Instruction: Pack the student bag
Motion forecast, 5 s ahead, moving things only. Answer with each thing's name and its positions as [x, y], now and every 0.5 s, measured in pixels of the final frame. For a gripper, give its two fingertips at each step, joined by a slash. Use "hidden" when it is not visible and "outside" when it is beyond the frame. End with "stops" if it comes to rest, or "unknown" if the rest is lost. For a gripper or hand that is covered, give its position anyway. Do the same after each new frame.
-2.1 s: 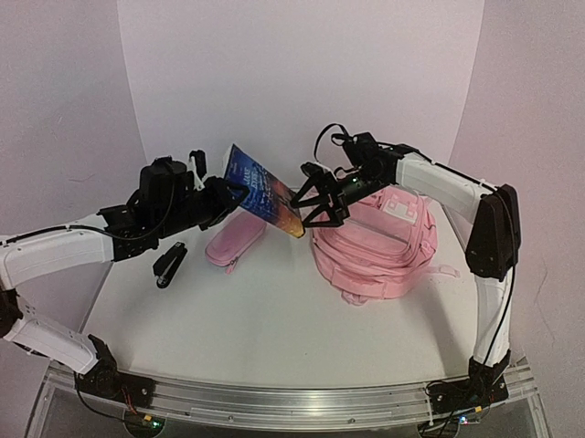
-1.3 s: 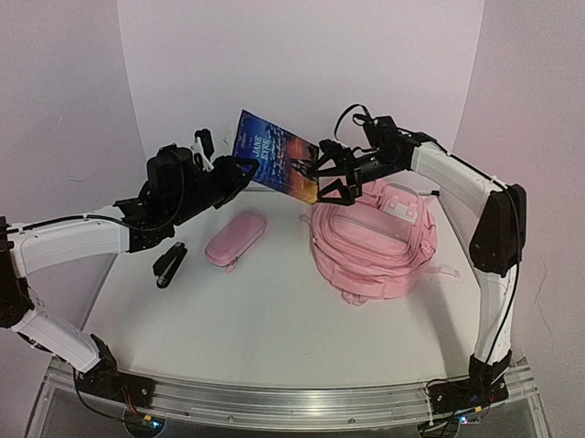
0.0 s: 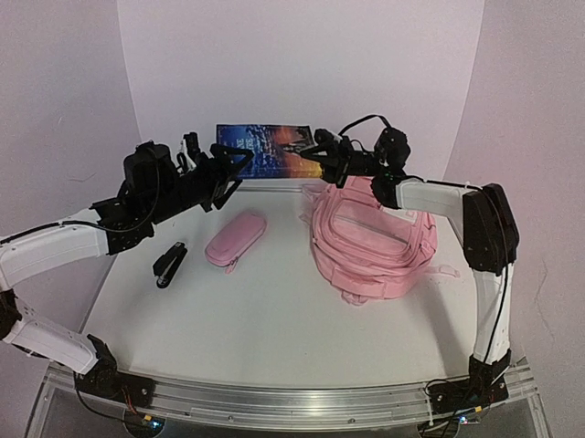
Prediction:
blue Jane Eyre book: [268, 151] [271, 169] [276, 171] [276, 171] [275, 172] [276, 170] [276, 180] [259, 229] [255, 226] [251, 225] [246, 230]
robot's left gripper: [239, 176]/[250, 152] [216, 191]/[231, 160] [229, 201]/[238, 166] [235, 215]/[248, 180] [237, 208]/[246, 174] [246, 177]/[247, 169] [246, 186]/[247, 177] [233, 229]/[236, 221] [230, 228]/[233, 219] [227, 229]/[230, 220] [220, 231]/[224, 223]
robot's right gripper: [302, 156]/[300, 165] [307, 168]/[306, 178] [313, 168]/[311, 177] [313, 168]/[312, 178] [312, 171]/[310, 180] [312, 170]/[310, 179] [324, 152]/[322, 187] [351, 167]/[370, 178] [378, 258]/[384, 240] [364, 277]/[366, 263] [356, 255]/[356, 255]

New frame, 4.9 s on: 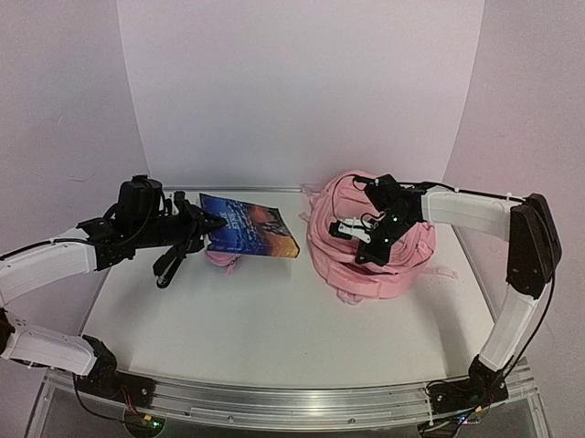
blue Jane Eyre book: [247, 227] [255, 239] [287, 229] [303, 217] [303, 215] [304, 221] [324, 222] [324, 237] stops
pink backpack: [369, 237] [358, 234] [352, 232] [349, 231] [347, 231] [337, 231] stops
robot's left gripper: [221, 229]/[224, 221] [225, 241]/[228, 233] [267, 230]/[270, 223] [300, 214]/[302, 207] [280, 215]/[284, 209] [279, 228]/[283, 222] [309, 223]/[316, 213] [290, 228]/[302, 216] [291, 236]/[305, 225] [291, 250]/[303, 242] [305, 253]/[321, 245]
robot's right gripper: [358, 260]/[358, 259] [328, 194]/[328, 194] [321, 182]/[321, 182] [318, 182]/[318, 182] [315, 182]/[316, 182] [310, 173]/[311, 173] [306, 175]/[307, 175] [305, 177]/[305, 177] [303, 183]/[303, 183] stops

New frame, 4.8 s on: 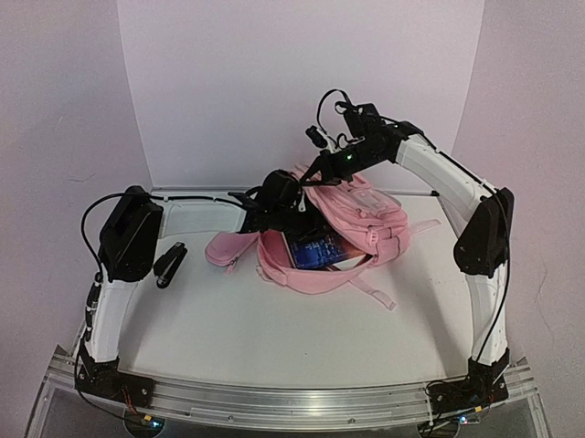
pink pencil case: [236, 239] [236, 239] [236, 239] [236, 239] [238, 236] [240, 230] [243, 211] [280, 206] [315, 200] hidden hidden
robot's left gripper: [324, 237]/[334, 231] [246, 250]/[267, 234] [193, 279]/[209, 256] [207, 276]/[220, 257] [222, 260]/[227, 248] [218, 251]/[219, 248] [210, 226]/[212, 223] [249, 230]/[251, 227] [293, 211]/[295, 208] [288, 217]/[298, 203] [243, 213]/[257, 196]
robot's right gripper: [302, 183]/[302, 183] [303, 187]/[303, 187] [304, 188]/[304, 188] [306, 187]/[306, 187] [306, 186]/[306, 187] [307, 186]/[308, 186] [310, 179]/[310, 179] [310, 185]/[310, 185] [311, 188]/[311, 188] [312, 193]/[313, 193] [307, 239]/[307, 239]

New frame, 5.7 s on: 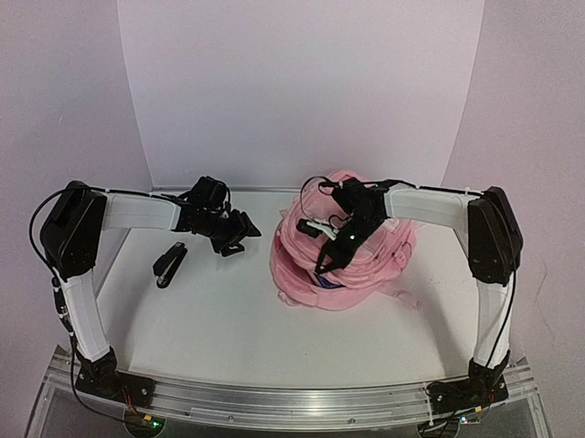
blue Jane Eyre book: [340, 254] [370, 260] [371, 261] [371, 261] [371, 261] hidden hidden hidden hidden [340, 294] [340, 294]
pink backpack: [343, 243] [368, 247] [371, 248] [371, 248] [371, 248] [371, 248] [371, 250] [370, 252] [358, 262] [339, 275] [336, 276]
robot's left gripper: [243, 248]/[259, 234] [254, 239]/[270, 229] [283, 221]/[294, 221] [292, 235]/[300, 235] [305, 231]/[312, 232] [307, 238]/[308, 238] [305, 252]/[306, 252] [312, 277]/[313, 277] [291, 255]/[292, 256] [279, 302]/[280, 302] [277, 295]/[278, 296]
robot's right gripper: [319, 270]/[320, 270] [386, 283]/[386, 281] [389, 245]/[391, 232] [408, 226]/[422, 224] [406, 230]/[423, 229] [405, 234]/[421, 233] [406, 233]/[420, 233] [405, 235]/[421, 235] [386, 247]/[398, 249] [369, 244]/[380, 249] [346, 213]/[357, 204]

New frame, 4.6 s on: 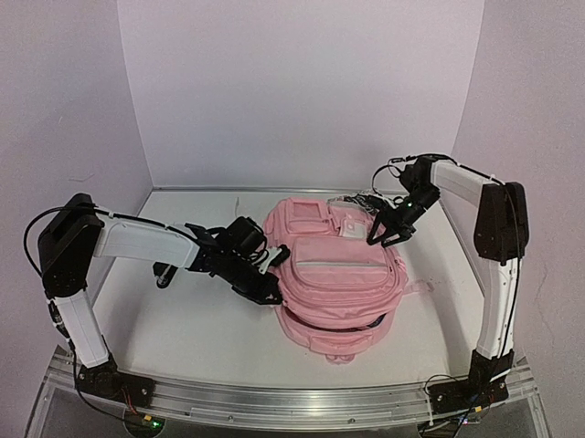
blue Jane Eyre book: [340, 294] [340, 294] [340, 294] [345, 290] [352, 285] [340, 284] [334, 287] [335, 285] [336, 284] hidden hidden
pink backpack: [336, 276] [336, 276] [338, 276] [343, 274] [352, 269] [350, 271] [346, 272] [348, 271] [351, 273] [354, 277] [356, 282]
black-and-white patterned packet: [369, 206] [369, 206] [369, 206] [373, 203] [378, 197] [385, 200] [385, 202] stops
robot's left gripper: [278, 301]/[280, 301] [276, 296]/[277, 296] [277, 296]/[278, 296] [278, 297]/[279, 297] [282, 291]/[283, 292] [264, 265]/[265, 265] [265, 267]/[266, 267] [267, 275]/[269, 276] [271, 291]/[273, 292] stops
robot's right gripper: [369, 242]/[380, 246] [336, 213]/[347, 203] [281, 211]/[298, 198] [283, 219]/[298, 208] [324, 203]/[339, 197] [356, 205]/[370, 197] [294, 226]/[302, 210] [294, 235]/[300, 226] [327, 221]/[336, 213] [309, 230]/[321, 218] [289, 249]/[298, 235]

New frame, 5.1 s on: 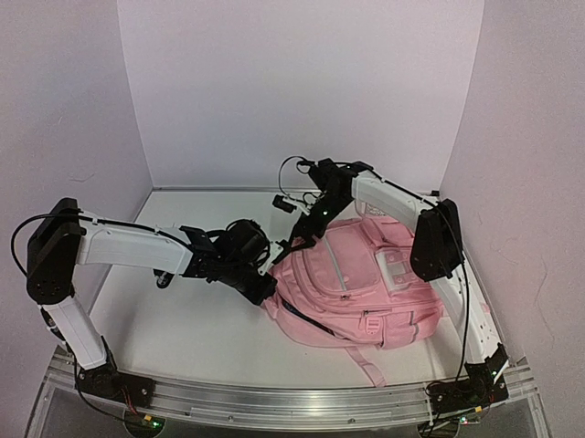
pink backpack: [356, 283] [359, 283] [362, 284] [364, 285] [364, 288] [364, 288] [363, 288] [368, 280] [372, 277] stops
robot's left gripper: [271, 292]/[272, 293] [270, 289]/[271, 290] [273, 278]/[274, 279] [276, 284]/[277, 285] [275, 285]/[277, 286] [275, 286]/[277, 287] [275, 286]/[276, 287] [288, 293]/[289, 294] [295, 293]/[299, 296] [264, 250]/[285, 253] [294, 217]/[312, 215]
robot's right gripper: [290, 250]/[297, 237] [300, 235]/[300, 235] [333, 211]/[333, 211] [342, 213]/[354, 202] [300, 231]/[302, 213] [299, 254]/[296, 240] [300, 244]/[300, 243] [322, 216]/[322, 216] [330, 214]/[330, 213] [349, 176]/[367, 169] [433, 233]/[452, 230]

